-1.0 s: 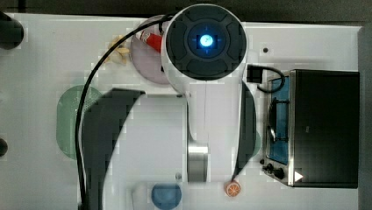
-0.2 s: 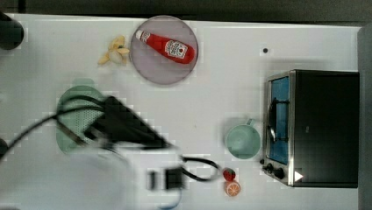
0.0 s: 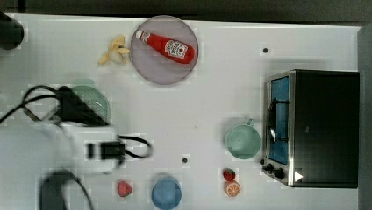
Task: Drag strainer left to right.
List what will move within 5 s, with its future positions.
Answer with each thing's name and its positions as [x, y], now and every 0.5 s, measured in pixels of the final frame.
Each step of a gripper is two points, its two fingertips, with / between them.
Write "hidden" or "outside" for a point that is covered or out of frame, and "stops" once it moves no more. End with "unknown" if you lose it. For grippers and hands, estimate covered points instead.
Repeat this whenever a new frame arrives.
green oval strainer: [83, 121] [83, 121] [83, 121] [83, 121] [87, 125] [106, 126] [128, 126] [152, 124] [171, 124] [189, 124] [206, 124]
gripper: [118, 148]/[88, 121] [78, 158]/[64, 131] [87, 149]/[85, 123] [97, 141]/[96, 118] [109, 144]/[109, 122] [116, 138]/[116, 114] [147, 141]/[149, 118] [169, 138]/[171, 115] [195, 135]/[197, 112] [217, 137]/[220, 114] [219, 137]/[216, 113]

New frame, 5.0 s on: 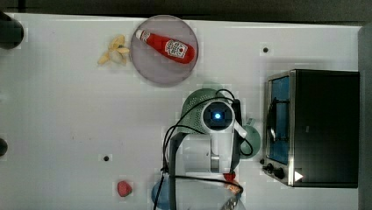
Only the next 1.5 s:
gripper: [219, 138]/[217, 114] [210, 136]/[199, 109] [213, 154]/[191, 123] [222, 170]/[197, 135]

